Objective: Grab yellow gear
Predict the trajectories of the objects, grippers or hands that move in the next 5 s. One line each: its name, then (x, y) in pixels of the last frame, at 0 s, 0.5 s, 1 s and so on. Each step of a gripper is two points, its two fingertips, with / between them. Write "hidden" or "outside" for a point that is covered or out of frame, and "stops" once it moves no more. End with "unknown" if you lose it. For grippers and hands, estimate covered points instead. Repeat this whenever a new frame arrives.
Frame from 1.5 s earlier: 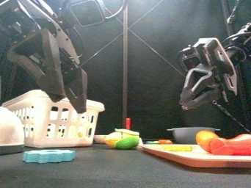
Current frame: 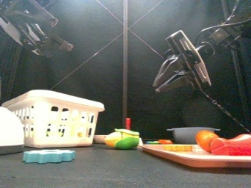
robot's left gripper: (75, 45)/(58, 22) (76, 47)/(59, 25) (75, 48)/(59, 26) (75, 49)/(59, 27) (75, 50)/(58, 28) (74, 52)/(58, 30) (74, 52)/(58, 31) (75, 54)/(59, 33) (75, 54)/(59, 33) stops
robot's right gripper: (153, 77)/(160, 90) (154, 69)/(161, 84) (150, 80)/(158, 93) (152, 88)/(158, 97) (150, 76)/(155, 86) (151, 91)/(157, 99) (152, 80)/(156, 87) (158, 77)/(163, 82) (170, 80)/(174, 85) (170, 108)/(179, 115) (170, 126)/(181, 129)

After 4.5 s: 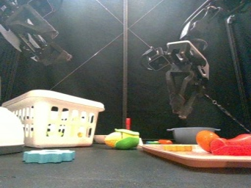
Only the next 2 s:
robot's right gripper: (170, 108)/(179, 115) (170, 126)/(181, 129) (169, 135)/(179, 135) (171, 145)/(181, 143) (174, 145)/(182, 143)

